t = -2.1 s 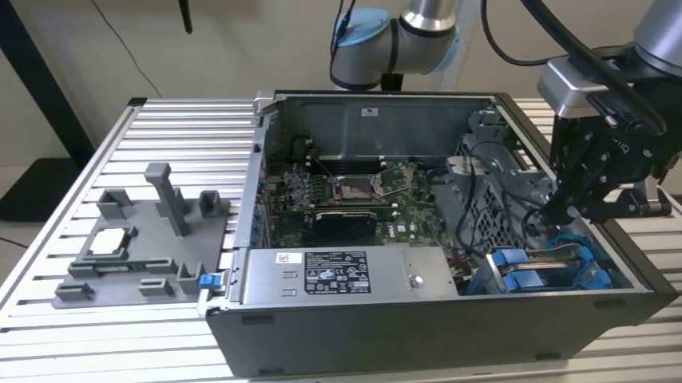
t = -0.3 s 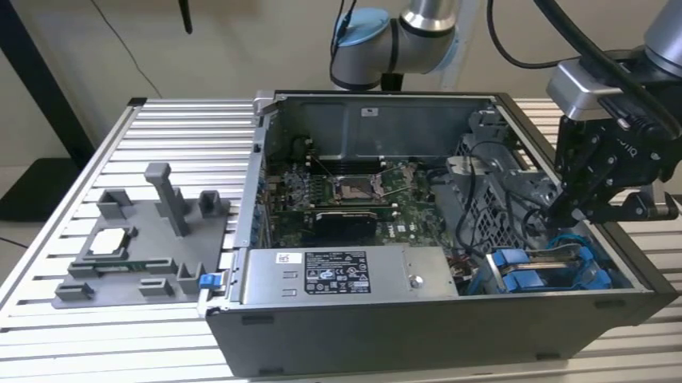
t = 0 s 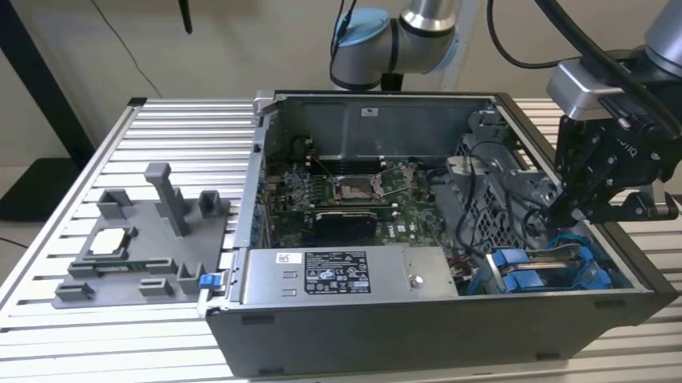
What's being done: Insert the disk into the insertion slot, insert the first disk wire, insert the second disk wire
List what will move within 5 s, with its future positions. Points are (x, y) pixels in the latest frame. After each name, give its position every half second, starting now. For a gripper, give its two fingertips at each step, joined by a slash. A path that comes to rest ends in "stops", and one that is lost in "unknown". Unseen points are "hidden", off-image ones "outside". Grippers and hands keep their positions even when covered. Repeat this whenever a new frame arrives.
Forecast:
gripper: (559, 221)/(559, 221) (556, 221)/(556, 221) (556, 221)/(556, 221) (560, 225)/(560, 225) (564, 231)/(564, 231) (567, 235)/(567, 235) (571, 237)/(571, 237) (573, 237)/(573, 237) stops

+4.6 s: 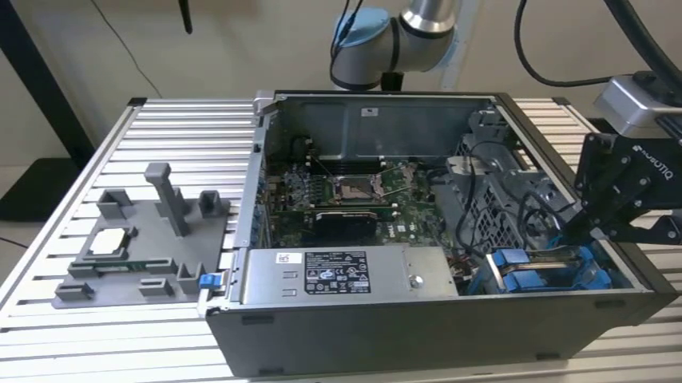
gripper: (575, 239)/(575, 239) (576, 241)/(576, 241) (574, 242)/(574, 242) (571, 244)/(571, 244) (571, 245)/(571, 245) (571, 246)/(571, 246) (569, 247)/(569, 247) (568, 248)/(568, 248) (567, 248)/(567, 248) stops

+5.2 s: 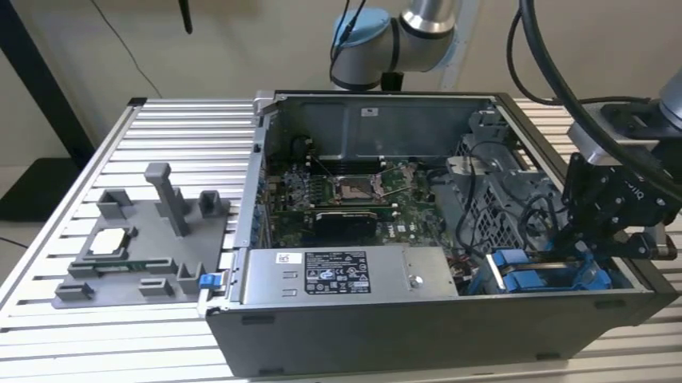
gripper: (564, 251)/(564, 251) (551, 216)/(589, 283) (555, 209)/(595, 276) (561, 199)/(603, 266) (570, 186)/(615, 253) (574, 178)/(621, 245) (574, 178)/(621, 245) (577, 177)/(624, 245) (580, 177)/(628, 245) stops

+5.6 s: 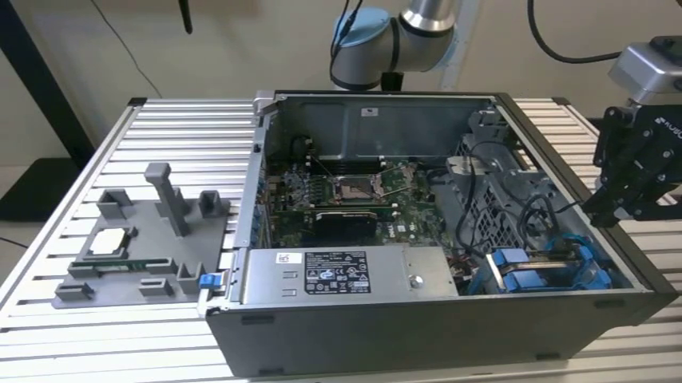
gripper: (583, 180)/(631, 247) (585, 181)/(634, 248) (587, 182)/(636, 249) (588, 181)/(636, 248) (587, 180)/(635, 246) (586, 180)/(634, 246) (585, 181)/(633, 247) (585, 181)/(632, 247) (585, 181)/(631, 247) (584, 180)/(629, 246) (595, 216)/(595, 216)

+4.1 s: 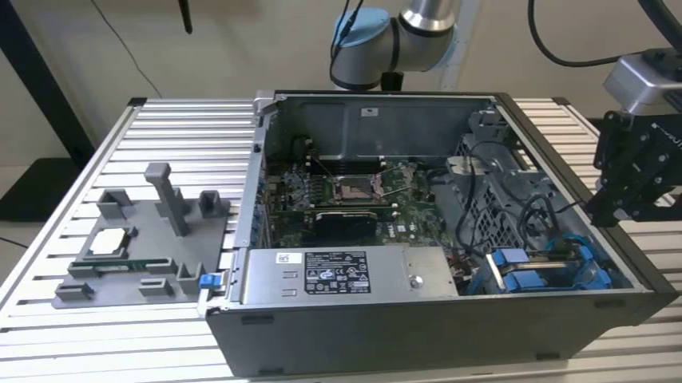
black disk cable: (542, 217) (542, 217) (542, 216) (541, 216) (540, 215) (538, 213) (534, 212) (531, 212) (526, 213) stops
gripper: (585, 181)/(631, 247) (584, 180)/(628, 246) (595, 217)/(595, 217) (595, 217)/(595, 217) (594, 216)/(594, 216) (588, 212)/(588, 212) (579, 211)/(579, 211) (566, 211)/(566, 211) (550, 210)/(550, 210) (536, 211)/(536, 211) (530, 213)/(530, 213)

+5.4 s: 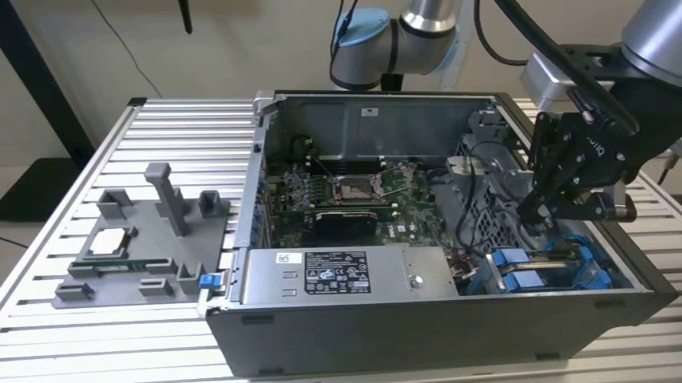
gripper: (528, 217)/(528, 217) (526, 221)/(526, 221) (526, 222)/(526, 222) (525, 222)/(525, 222) (525, 225)/(525, 225) (526, 228)/(526, 228) (531, 229)/(531, 229) (535, 235)/(535, 235) (539, 242)/(539, 242) (543, 244)/(543, 244) (544, 245)/(544, 245)

